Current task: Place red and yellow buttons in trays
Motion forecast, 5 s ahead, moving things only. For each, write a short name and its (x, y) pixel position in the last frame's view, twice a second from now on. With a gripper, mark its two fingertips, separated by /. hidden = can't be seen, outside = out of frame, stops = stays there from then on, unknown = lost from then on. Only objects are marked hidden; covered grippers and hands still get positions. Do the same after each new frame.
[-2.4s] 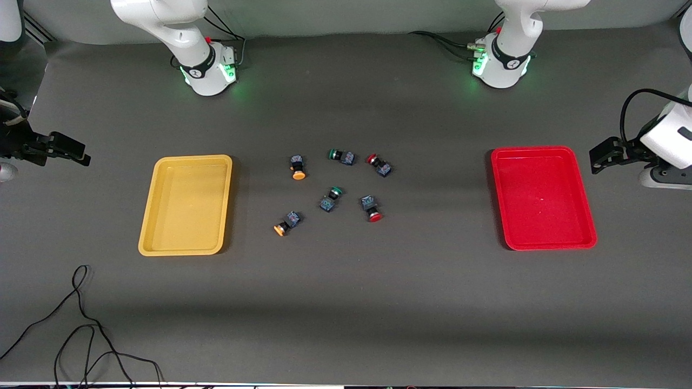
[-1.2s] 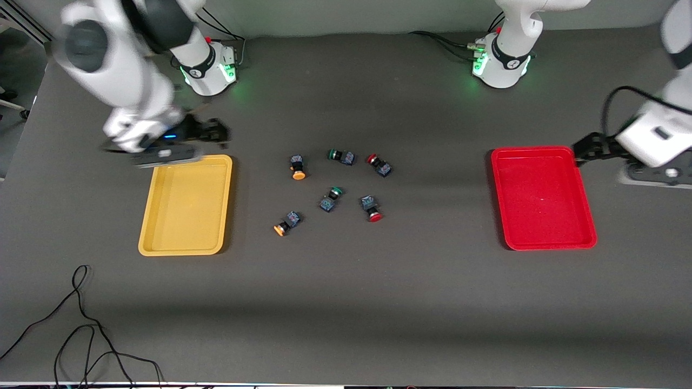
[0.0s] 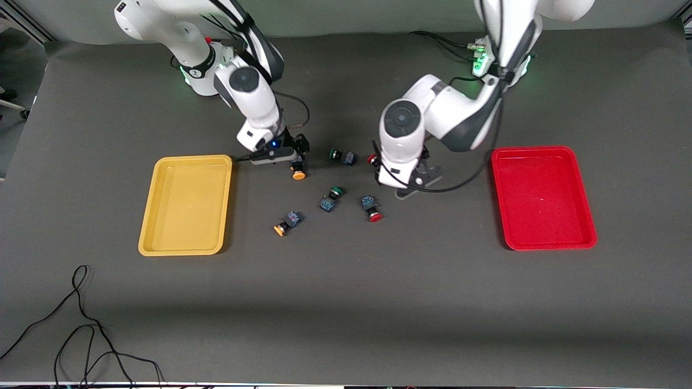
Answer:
yellow push button: (297, 168) (297, 168) (297, 168) (297, 168) (297, 168) hidden hidden hidden hidden hidden (148, 200)
red push button: (379, 165) hidden hidden hidden hidden hidden (509, 177) (511, 182) (529, 184) hidden hidden
robot's left gripper: (388, 181)/(415, 166) (367, 179)/(390, 164) (370, 175)/(392, 161) (376, 173)/(389, 165) (383, 172)/(392, 166) (440, 183)/(453, 175) (516, 181)/(530, 175) (508, 188)/(520, 184) (529, 185)/(541, 183) (515, 191)/(543, 184) (439, 221)/(466, 205)
robot's right gripper: (275, 163)/(301, 159) (279, 170)/(304, 167) (289, 172)/(300, 171) (291, 159)/(291, 159) (289, 173)/(301, 172) (282, 174)/(308, 173) (291, 177)/(303, 176) (293, 174)/(303, 174) (280, 156)/(291, 156) (177, 194)/(188, 194) (147, 205)/(157, 204)

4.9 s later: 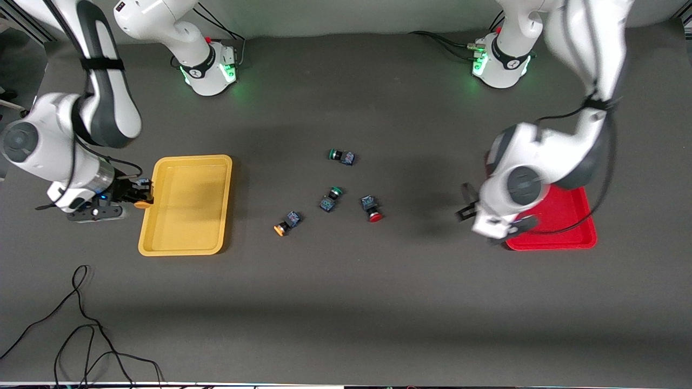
yellow push button: (142, 197) (163, 205) (167, 210) (169, 213) hidden (169, 213) (169, 213) (169, 213) (169, 213) (169, 213) hidden
yellow push button: (287, 224) (287, 224) (287, 224) (287, 224) (287, 224) (287, 224) (287, 224) (289, 228) (282, 219) (233, 202) (184, 208)
red push button: (371, 209) (371, 209) hidden hidden hidden hidden (520, 223) (545, 217) (566, 212) (552, 216) (552, 216)
robot's left gripper: (465, 214)/(494, 200) (396, 220)/(418, 201) (366, 219)/(385, 198) (366, 215)/(376, 203) (374, 215)/(381, 206) (438, 223)/(447, 214) (523, 227)/(535, 219) (541, 221)/(553, 216) (564, 212)/(576, 210) (548, 214)/(575, 210) (578, 217)/(615, 212)
robot's right gripper: (140, 202)/(151, 201) (163, 213)/(172, 211) (157, 222)/(176, 217) (164, 220)/(193, 216) (230, 208)/(257, 220) (272, 215)/(293, 232) (280, 219)/(300, 235) (287, 224)/(296, 232) (285, 215)/(297, 221) (219, 199)/(233, 198) (177, 210)/(190, 207)

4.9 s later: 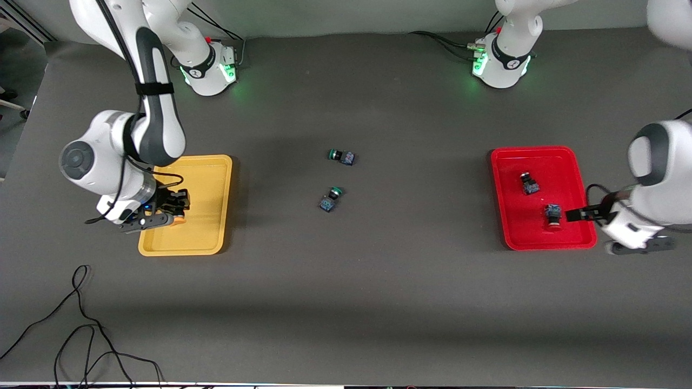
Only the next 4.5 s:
yellow push button: (178, 209) (205, 209) (211, 212) stops
robot's left gripper: (571, 217)/(606, 212) (583, 194)/(625, 189) (577, 159)/(619, 154) (590, 145)/(634, 140) stops
robot's right gripper: (173, 210)/(187, 207) (203, 211)/(215, 208) (196, 216)/(217, 211) (169, 215)/(198, 208) (145, 202)/(178, 196) (128, 191)/(165, 188) (105, 176)/(141, 176) (76, 159)/(113, 160) (51, 166)/(90, 169) (50, 166)/(89, 169)

